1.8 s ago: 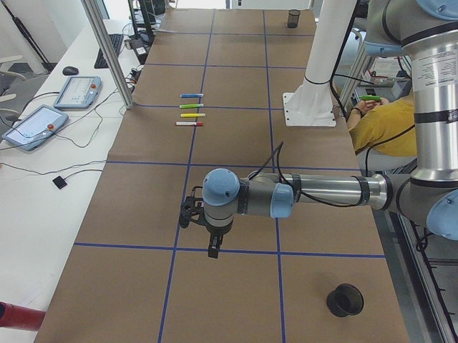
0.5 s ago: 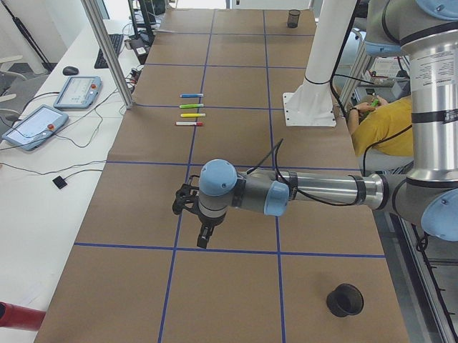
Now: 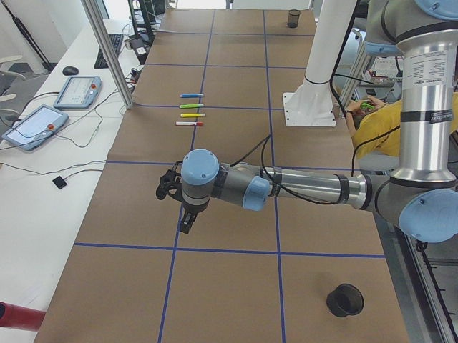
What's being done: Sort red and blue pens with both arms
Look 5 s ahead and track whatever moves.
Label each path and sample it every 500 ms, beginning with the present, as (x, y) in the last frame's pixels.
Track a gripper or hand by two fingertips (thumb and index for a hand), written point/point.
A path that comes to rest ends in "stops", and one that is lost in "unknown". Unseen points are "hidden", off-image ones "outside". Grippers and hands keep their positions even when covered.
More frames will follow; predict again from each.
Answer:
green handheld tool: (367, 106) hidden hidden hidden (365, 94) (366, 95) (368, 97) (369, 99) (369, 97) stops
hand on the left: (363, 104)/(369, 101) outside outside outside (364, 99)/(364, 94) (365, 99)/(365, 94) (367, 99)/(366, 94) (368, 99)/(368, 95) (370, 99)/(368, 93) stops
robot's left gripper: (189, 229)/(199, 205) (178, 201)/(190, 180) (179, 167)/(187, 146) (192, 143)/(196, 126) (204, 130)/(207, 116) (201, 125)/(203, 113) (198, 118)/(201, 106) (196, 119)/(200, 109) (196, 123)/(199, 113) (196, 126)/(199, 117) (196, 127)/(198, 120)
robot's right gripper: (232, 7)/(229, 1) (226, 6)/(223, 0) (216, 14)/(214, 8) (211, 23)/(210, 17) (211, 26)/(210, 20) stops

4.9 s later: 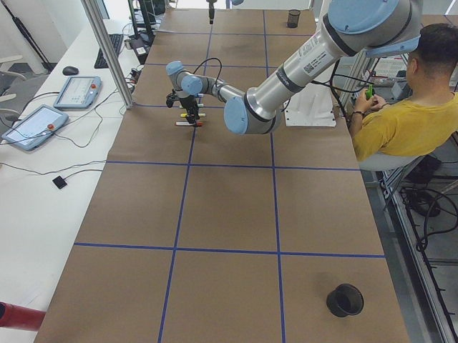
white marker with red cap: (189, 124) (189, 124) (189, 124) (189, 124) (189, 124) (189, 122) (190, 117) (191, 118) (195, 137) (206, 171) (235, 219)
robot's left gripper: (196, 127)/(198, 120) (198, 127)/(199, 122) (199, 126)/(200, 122) (199, 126)/(200, 123) (199, 126)/(200, 123) (199, 125)/(199, 123) (199, 118)/(199, 116) (200, 118)/(201, 116) (204, 136)/(205, 134) (215, 178)/(218, 175) (233, 237)/(237, 235)

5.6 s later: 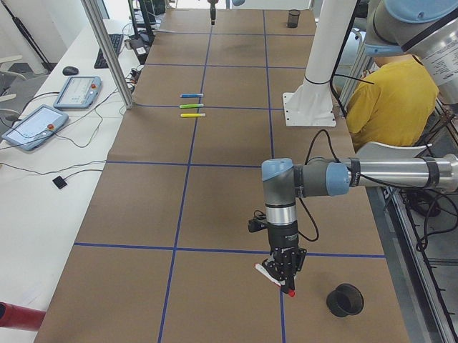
white marker with red cap: (275, 280) (309, 296) (341, 310) (347, 303) (353, 298) (360, 300) (362, 301) stops
robot's left gripper: (284, 292)/(289, 289) (332, 320)/(337, 317) (357, 325)/(361, 321) (363, 317)/(366, 313) (370, 311)/(373, 306) (378, 311)/(381, 306) (385, 312)/(387, 307) (388, 314)/(390, 308) (388, 315)/(390, 309) (387, 312)/(388, 307) (386, 312)/(387, 306)

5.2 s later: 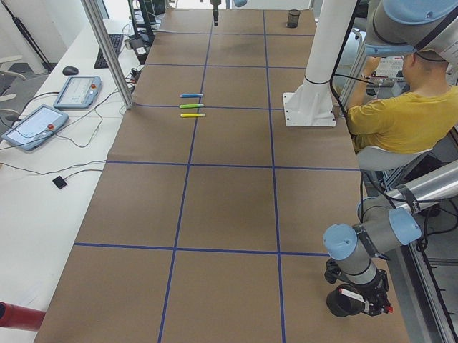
white marker with red cap: (366, 300) (367, 301) (368, 301) (362, 303) (354, 304) stops
hand on the left: (378, 61)/(380, 56) (375, 75)/(375, 69) (373, 89)/(369, 82) (367, 91)/(366, 84) (361, 90)/(363, 84) (361, 90)/(363, 84) (362, 91)/(362, 85) (362, 91)/(362, 86) (363, 90)/(364, 84) (364, 89)/(365, 83) (370, 93)/(364, 83)
robot's left gripper: (385, 312)/(387, 306) (385, 312)/(387, 307) (387, 313)/(389, 307) (384, 318)/(390, 302) (370, 314)/(377, 297) (331, 286)/(341, 267) (292, 242)/(302, 223) (250, 225)/(257, 200) (223, 233)/(227, 208) (219, 240)/(224, 214) (221, 242)/(225, 216)
robot's right gripper: (216, 30)/(215, 23) (216, 29)/(215, 23) (216, 29)/(215, 23) (216, 29)/(215, 23) (216, 29)/(216, 23) (216, 29)/(216, 23) (216, 30)/(216, 23) (215, 30)/(215, 23) (211, 29)/(211, 23) (205, 37)/(207, 32) (205, 53)/(208, 47)

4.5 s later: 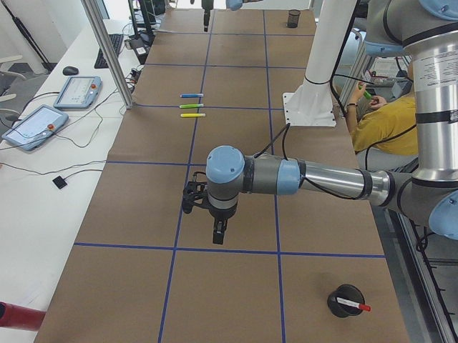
green handheld tool: (367, 94) (370, 89) (371, 87) (373, 85) (374, 83) (375, 82) (376, 90) stops
hand on the left: (364, 89)/(365, 83) (370, 93)/(364, 83) (372, 89)/(365, 82) (373, 87)/(367, 81) (374, 86)/(369, 79) (375, 86)/(372, 77) (376, 93)/(380, 75) (377, 91)/(376, 75) (378, 90)/(373, 76) stops
robot's left gripper: (219, 240)/(224, 214) (221, 242)/(225, 215) (222, 243)/(226, 217) (223, 246)/(227, 220) stops
robot's right gripper: (205, 37)/(207, 31) (205, 53)/(208, 47) (199, 68)/(203, 60) (192, 79)/(196, 70) (191, 85)/(193, 74) (193, 94)/(195, 84) (196, 100)/(199, 91) (199, 101)/(200, 95) stops

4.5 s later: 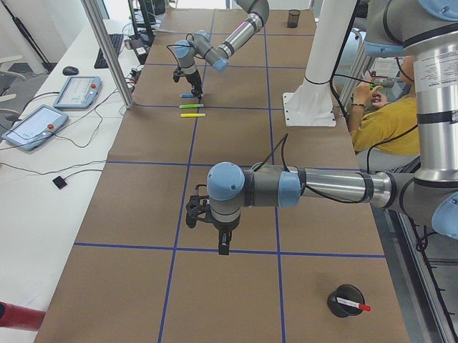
blue marker: (192, 95) (191, 95) (191, 94) (190, 91) (188, 81) (188, 70) (192, 58) (198, 46) (210, 35) (225, 22) (247, 6)
hand on the left: (379, 88)/(369, 76) (377, 88)/(370, 75) (376, 89)/(370, 75) (373, 89)/(368, 76) (364, 89)/(363, 80) (361, 89)/(361, 81) (364, 87)/(365, 77) (368, 85)/(368, 74) (369, 84)/(369, 75) (369, 85)/(368, 77) (369, 89)/(367, 82)
robot's right gripper: (200, 101)/(201, 96) (200, 100)/(201, 96) (200, 99)/(201, 97) (197, 96)/(198, 94) (197, 86)/(198, 84) (197, 78)/(197, 76) (204, 66)/(203, 65) (207, 54)/(207, 53) (223, 38)/(222, 36) (240, 16)/(239, 15) (254, 5)/(252, 4)

